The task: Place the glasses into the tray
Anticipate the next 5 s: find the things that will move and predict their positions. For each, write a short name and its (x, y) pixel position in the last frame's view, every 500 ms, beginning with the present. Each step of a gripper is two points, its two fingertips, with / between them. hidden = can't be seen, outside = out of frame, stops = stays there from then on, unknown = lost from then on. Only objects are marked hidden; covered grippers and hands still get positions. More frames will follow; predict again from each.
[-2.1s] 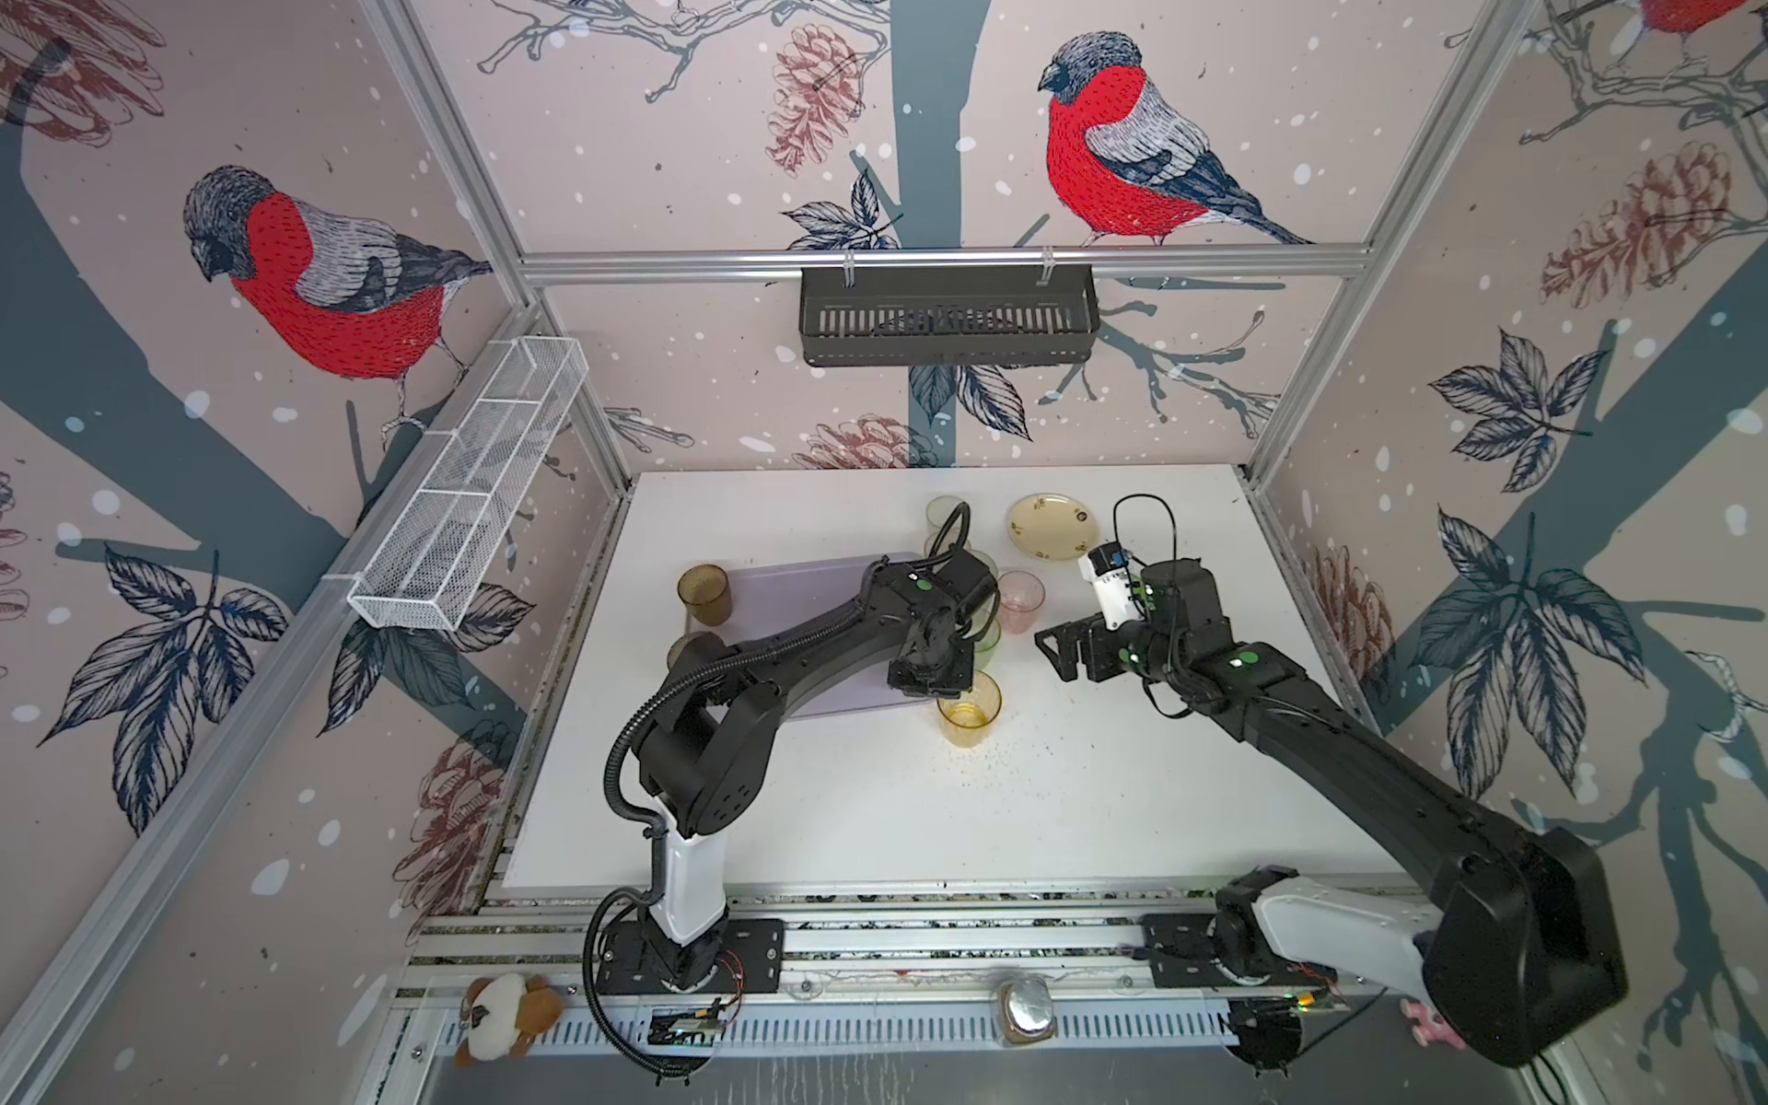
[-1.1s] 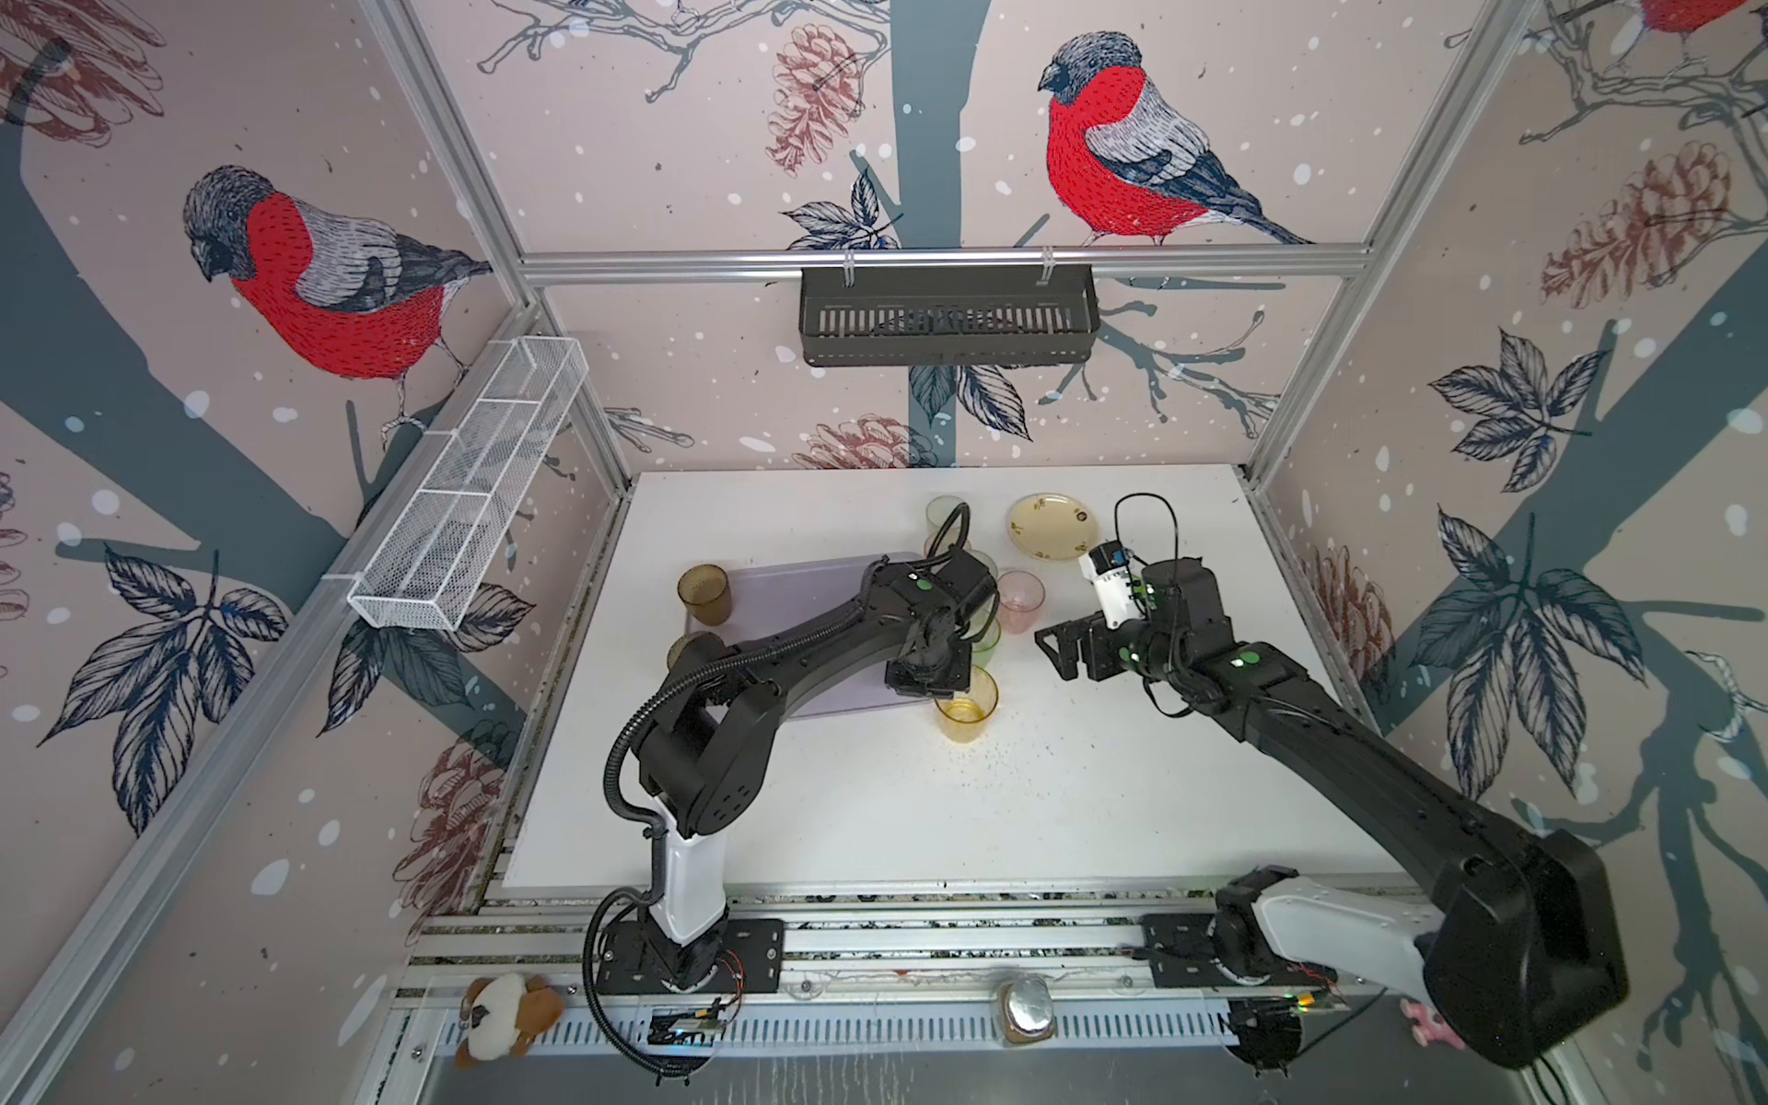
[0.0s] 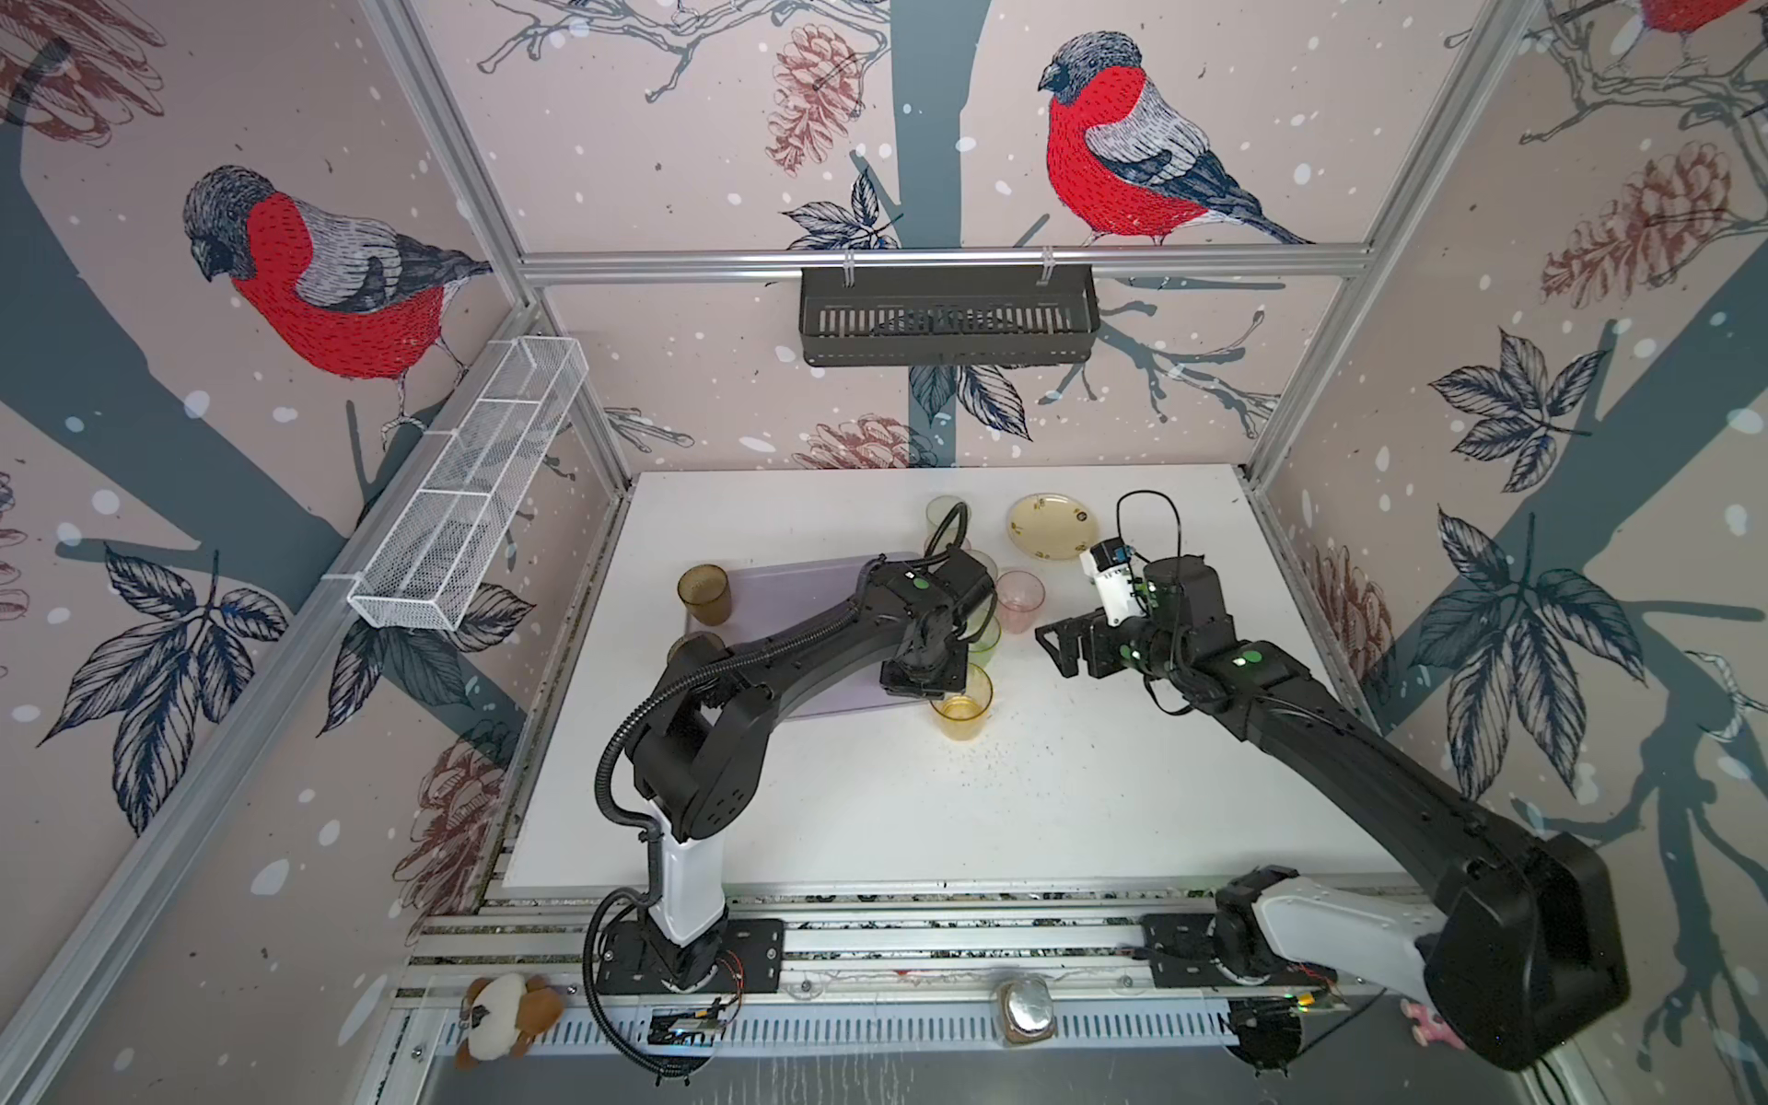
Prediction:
amber glass: (959, 704) (953, 702) (939, 685) (911, 656) (889, 626) (859, 611) (827, 597) (803, 584) (778, 572) stops
robot's left gripper: (930, 693)/(934, 693) (923, 691)/(927, 692) (908, 673)/(912, 674) (878, 650)/(882, 650) (858, 626)/(862, 625) (831, 612)/(835, 612) (792, 608)/(795, 607) (761, 589)/(765, 587) (744, 576)/(748, 575) stops
robot's right gripper: (1037, 628)/(1091, 610) (1037, 625)/(1091, 607) (1036, 623)/(1089, 604) (1018, 622)/(1068, 594) (980, 635)/(1024, 590) (954, 644)/(991, 588) (936, 653)/(971, 593) stops

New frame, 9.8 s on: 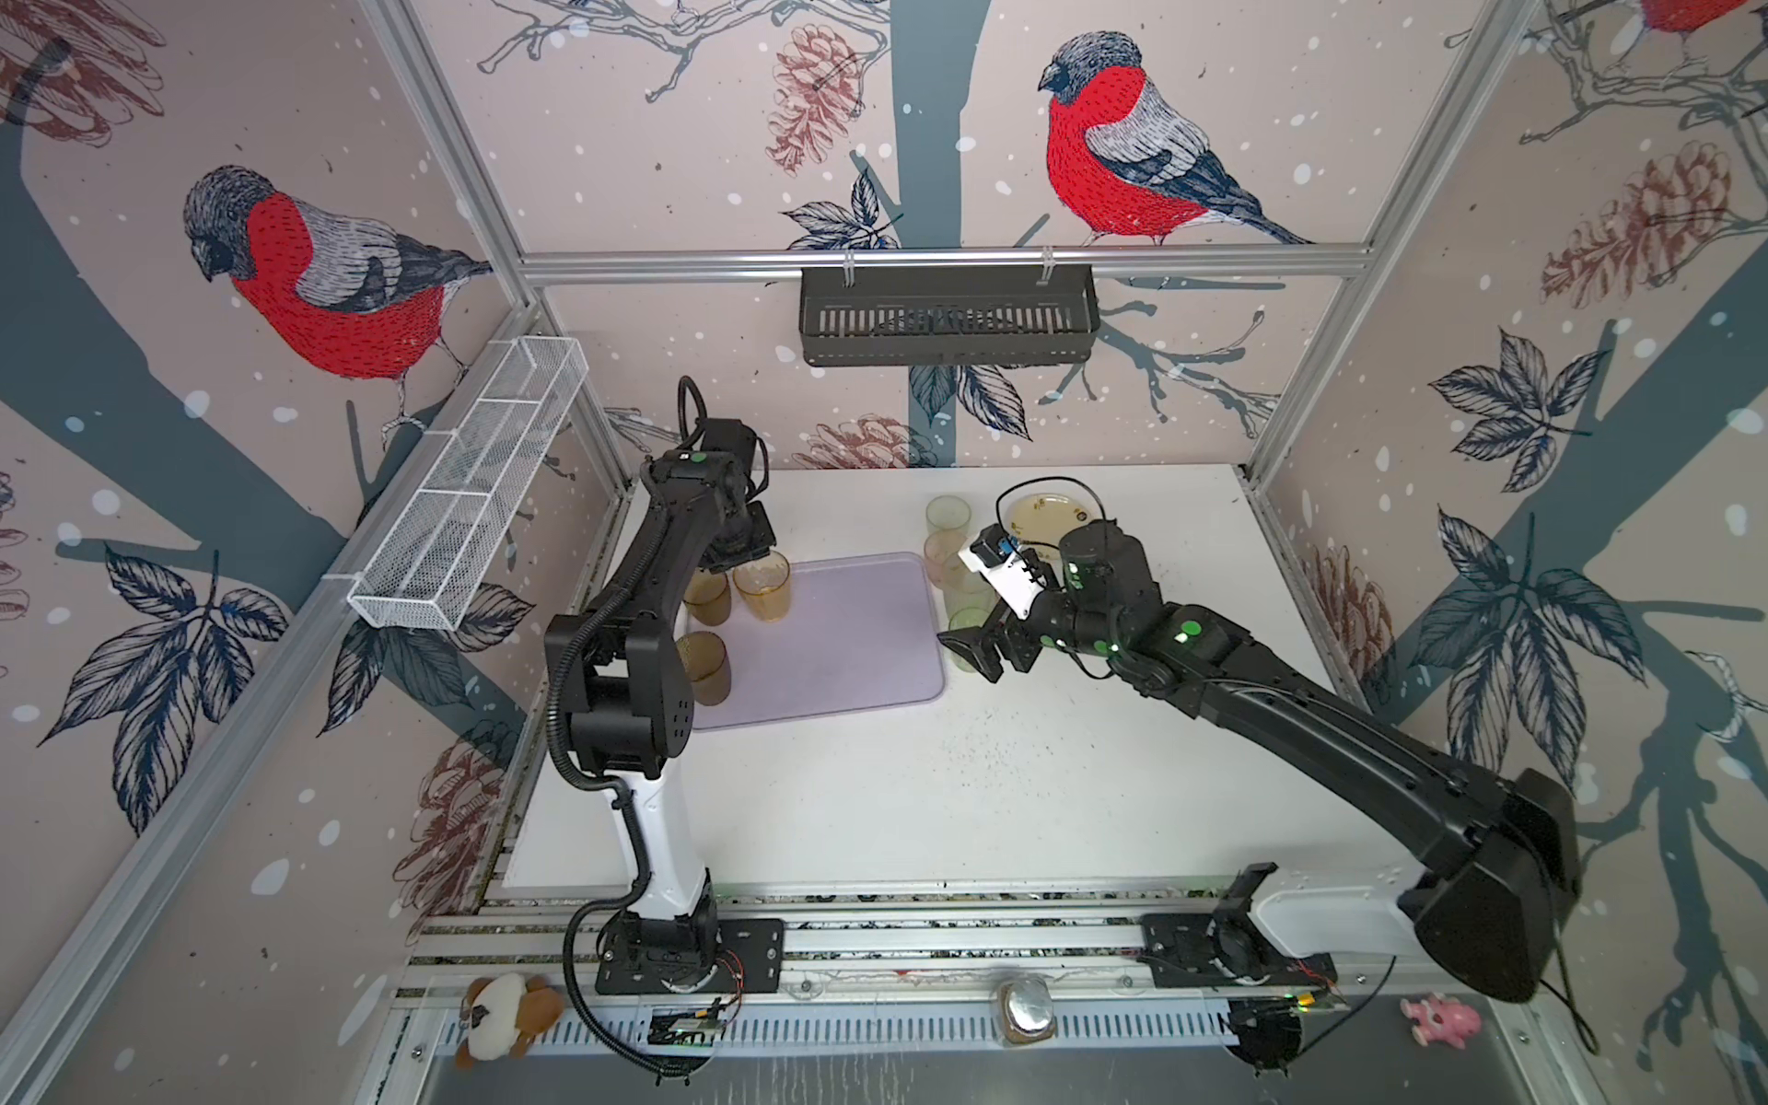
robot's left gripper: (730, 564)/(754, 556) (773, 551)/(805, 541) (849, 564)/(888, 555) (911, 608)/(952, 601) (932, 635)/(968, 630) (940, 639)/(966, 635) stops
robot's right gripper: (939, 634)/(978, 577) (967, 601)/(1016, 559) (1010, 593)/(1065, 569) (1030, 592)/(1086, 576) stops

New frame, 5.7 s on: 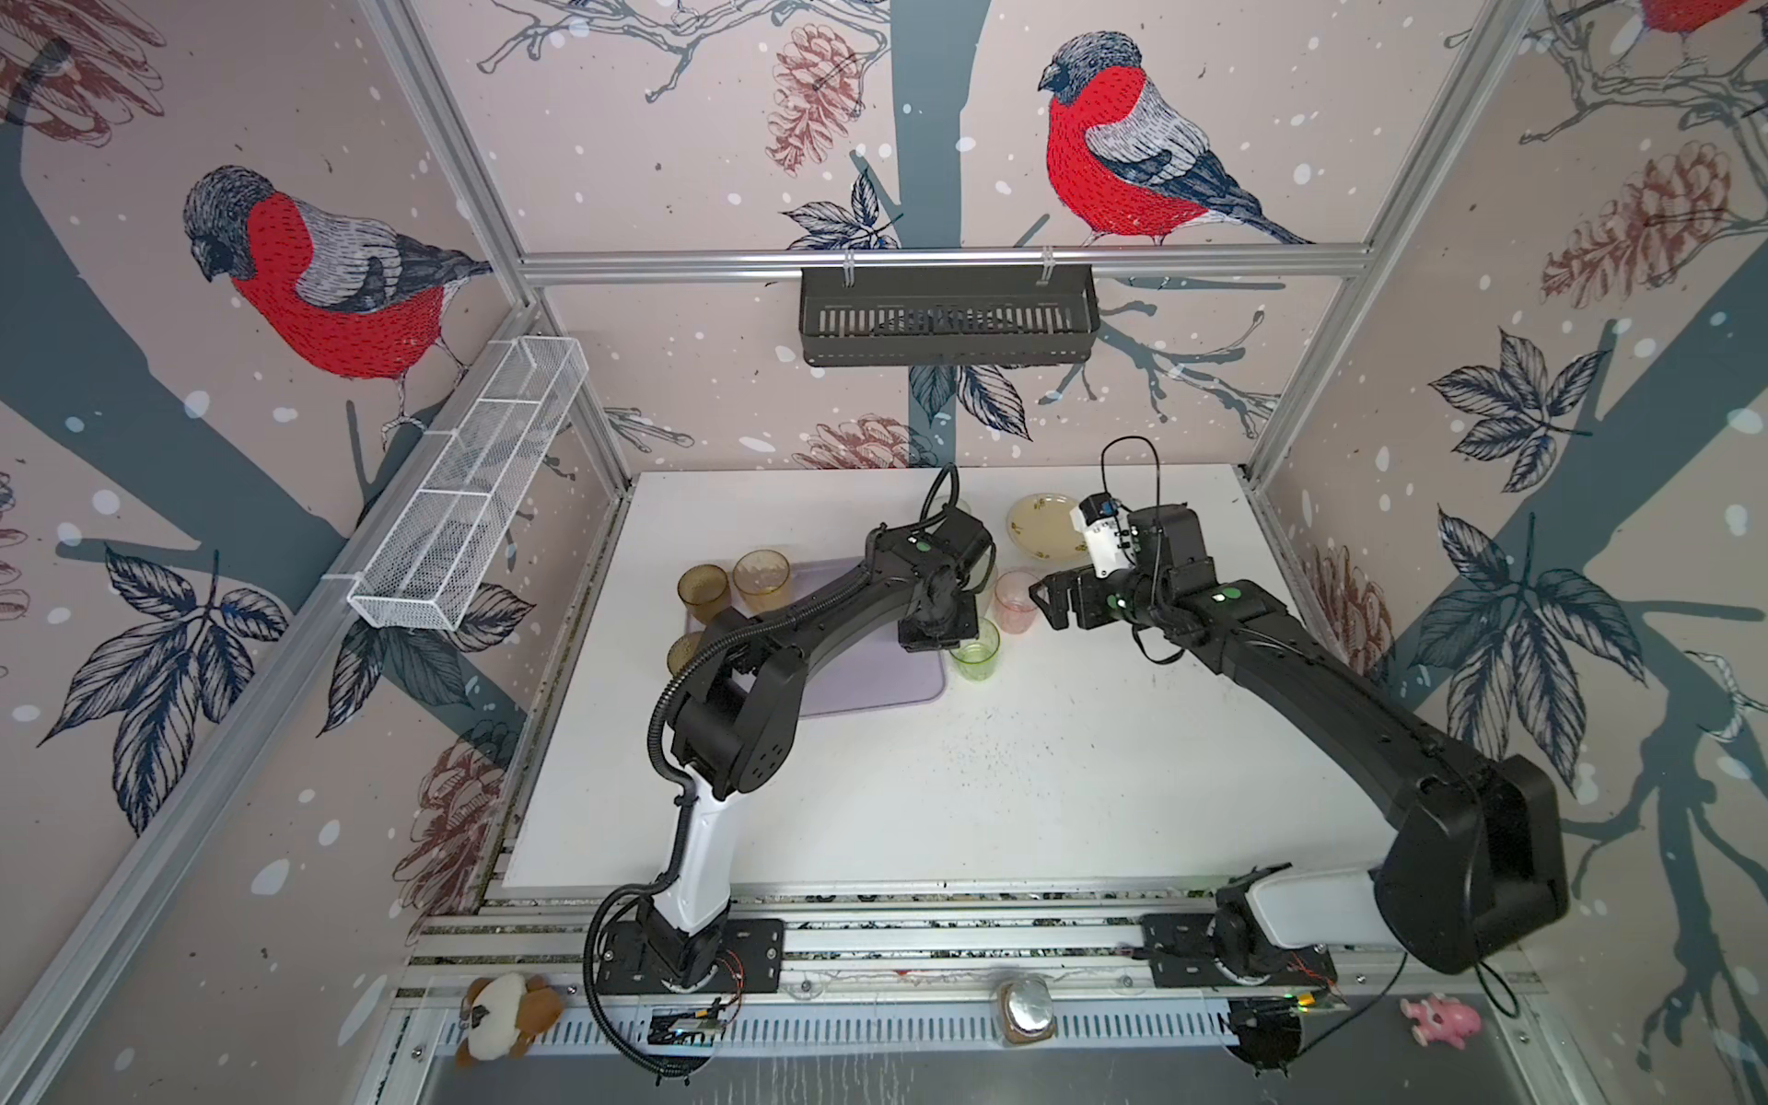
green glass: (975, 649) (970, 645) (948, 637) (914, 625) (873, 617) (835, 612) (808, 620) (782, 627) (777, 636) stops
robot's left gripper: (949, 643)/(951, 643) (945, 640)/(948, 639) (927, 640)/(930, 639) (888, 623)/(890, 623) (845, 616)/(848, 616) (806, 608)/(809, 608) (772, 617)/(774, 616) (755, 625)/(758, 624) (753, 639)/(755, 638) (747, 648)/(748, 646) (747, 656)/(749, 654)
robot's right gripper: (1032, 586)/(1087, 572) (1032, 586)/(1087, 572) (1028, 588)/(1082, 572) (1000, 598)/(1050, 574) (967, 622)/(1012, 583) stops

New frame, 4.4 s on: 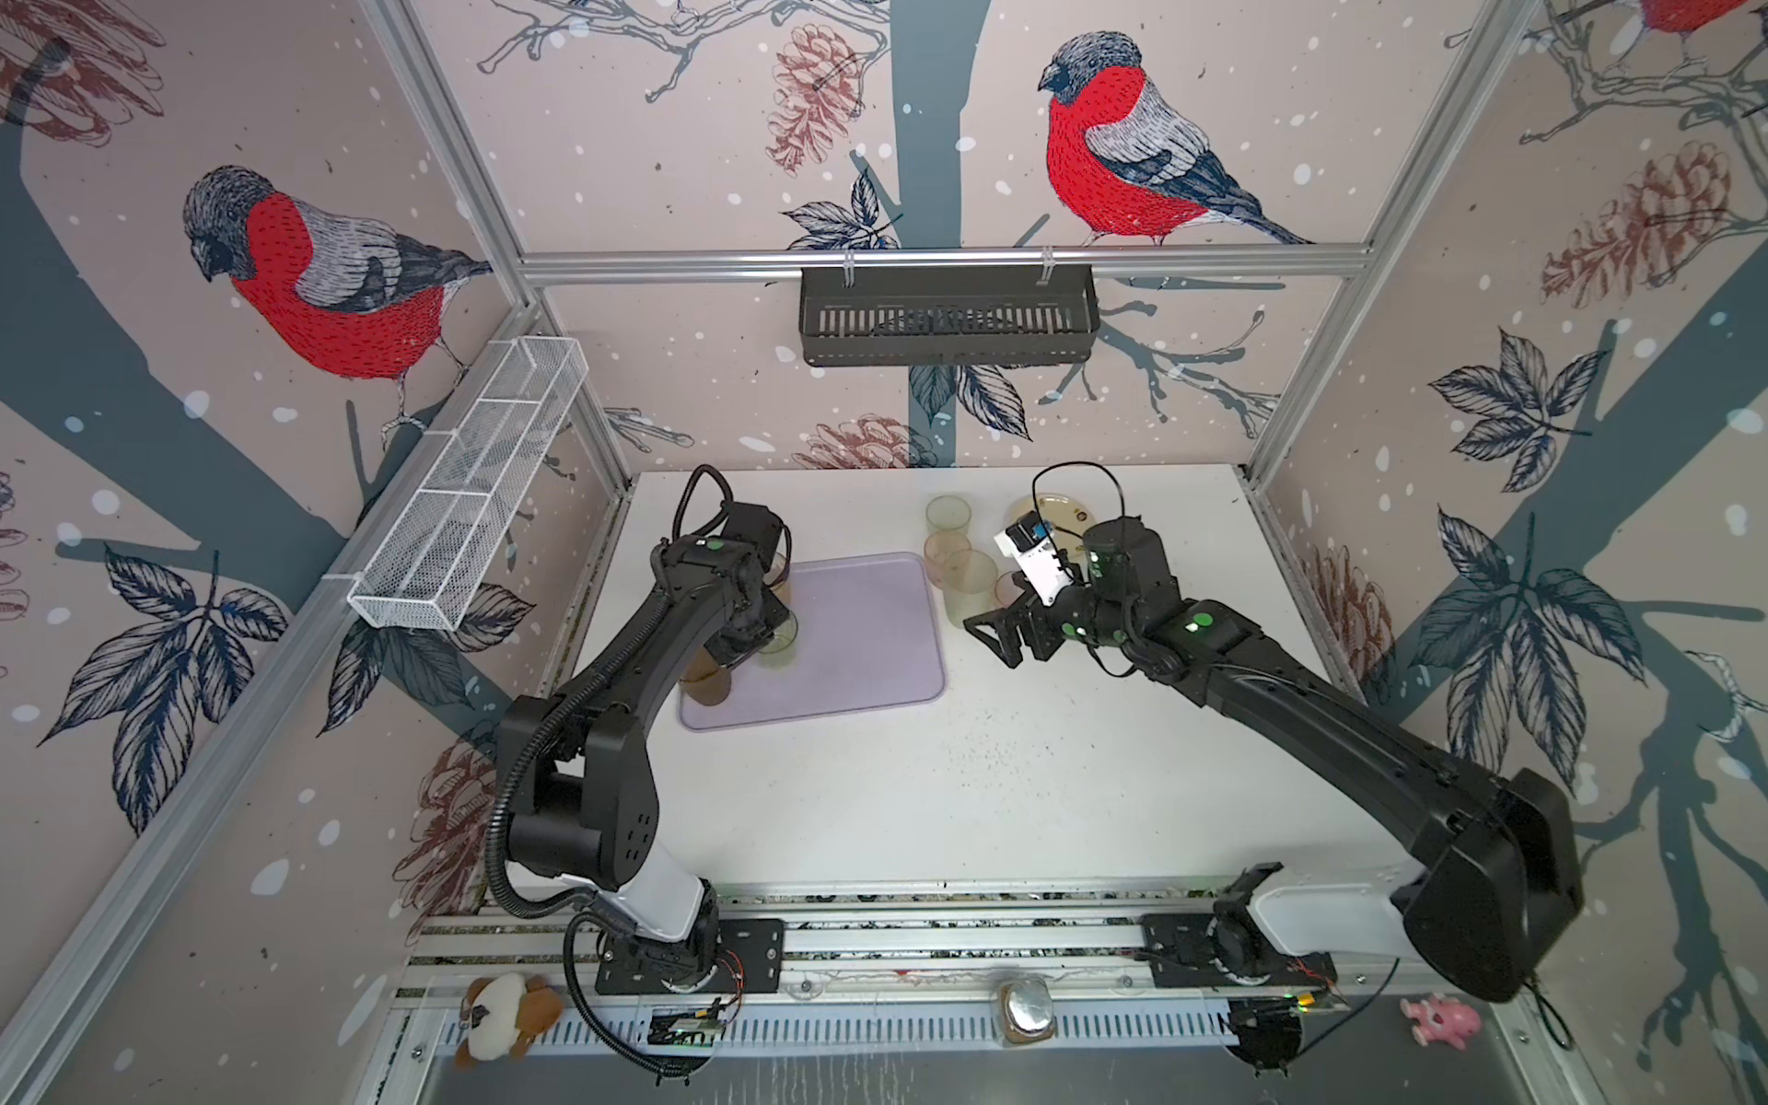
robot's left gripper: (748, 647)/(750, 645) (747, 654)/(749, 652) (747, 666)/(749, 664) (743, 671)/(745, 669) (742, 676)/(747, 670) (738, 680)/(749, 670) (737, 678)/(753, 661) (743, 664)/(779, 626) (755, 631)/(810, 585) (780, 599)/(842, 572) (797, 622)/(859, 608)
robot's right gripper: (965, 621)/(1009, 579) (967, 620)/(1011, 578) (968, 620)/(1011, 578) (969, 619)/(1013, 578) (969, 618)/(1013, 577) (969, 617)/(1013, 577) (969, 617)/(1013, 575) (969, 615)/(1013, 573) (969, 605)/(1016, 568) (962, 565)/(1018, 545) (966, 549)/(1028, 542)

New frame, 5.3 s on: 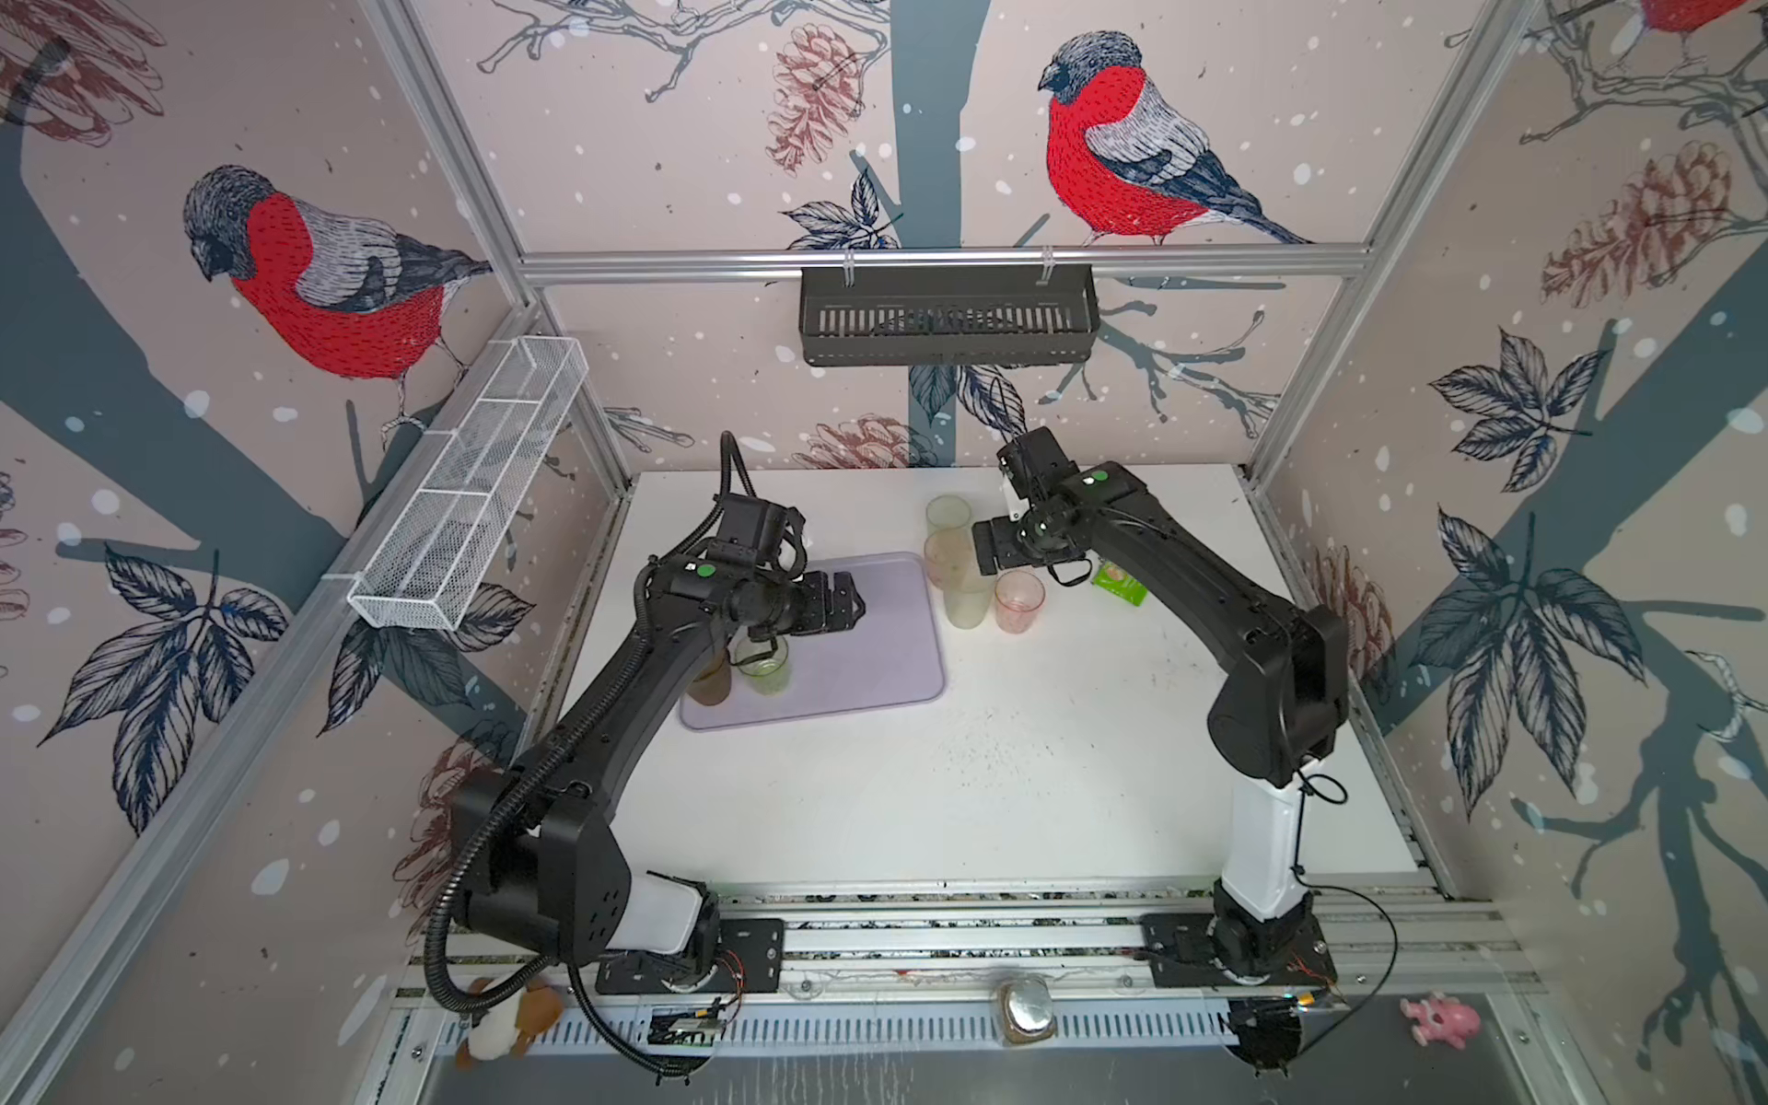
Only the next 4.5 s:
robot's left gripper: (802, 619)/(863, 610) (814, 590)/(875, 578) (840, 566)/(893, 555) (903, 546)/(946, 540) (936, 555)/(967, 554) (936, 560)/(962, 561) (942, 566)/(965, 567) stops
robot's right gripper: (978, 553)/(1036, 547) (980, 557)/(1027, 547) (981, 568)/(1022, 557) (993, 559)/(1036, 550) (1030, 548)/(1075, 544) (1039, 555)/(1086, 551) (1048, 551)/(1095, 548) stops

